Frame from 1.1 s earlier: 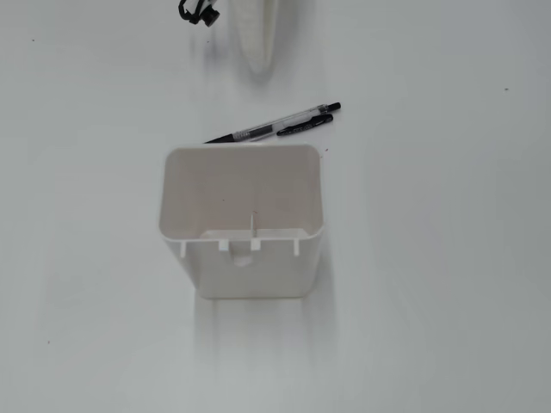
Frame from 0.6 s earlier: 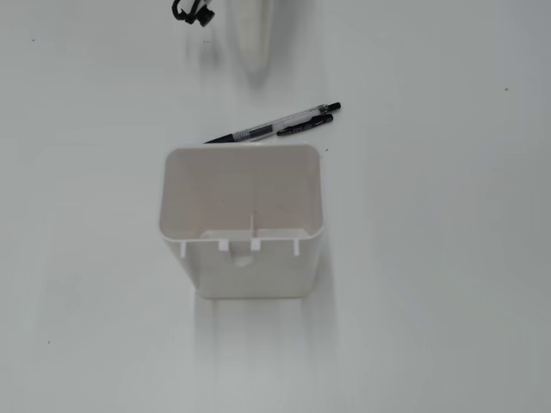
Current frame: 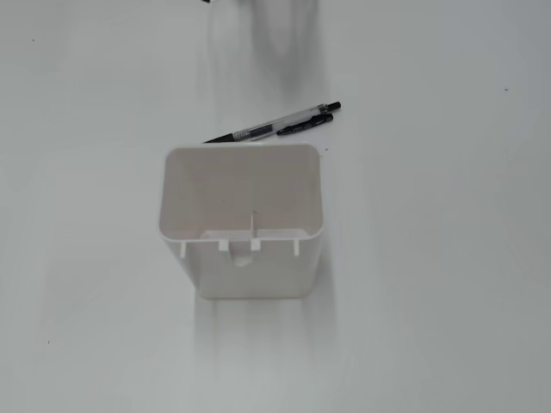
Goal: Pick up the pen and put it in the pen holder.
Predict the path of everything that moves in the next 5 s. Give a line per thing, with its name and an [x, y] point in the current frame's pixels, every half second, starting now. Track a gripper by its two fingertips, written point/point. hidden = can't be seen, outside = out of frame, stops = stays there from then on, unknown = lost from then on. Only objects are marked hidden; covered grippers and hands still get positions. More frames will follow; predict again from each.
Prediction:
black and clear pen: [262, 128] [262, 128] [261, 126] [260, 113] [259, 94] hidden [295, 15] [280, 111] [262, 231] [264, 231] [266, 232]
white robot gripper: outside [286, 117]/[283, 89] [285, 132]/[284, 110] [276, 122]/[278, 107] [263, 106]/[268, 95] outside [288, 13]/[324, 17] [267, 96]/[305, 97] [241, 199]/[281, 196] outside outside

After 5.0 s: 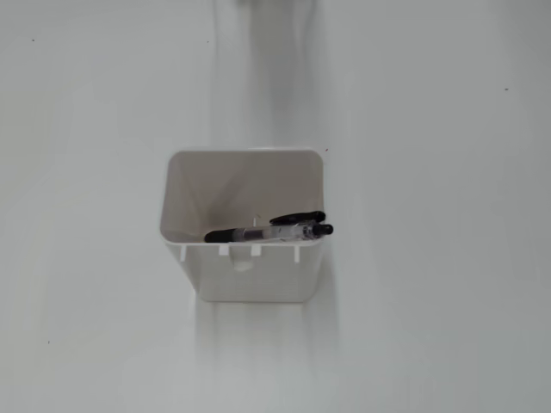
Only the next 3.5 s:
white robot gripper: outside [260, 32]/[264, 22] [264, 76]/[271, 68] [266, 73]/[274, 68] stops

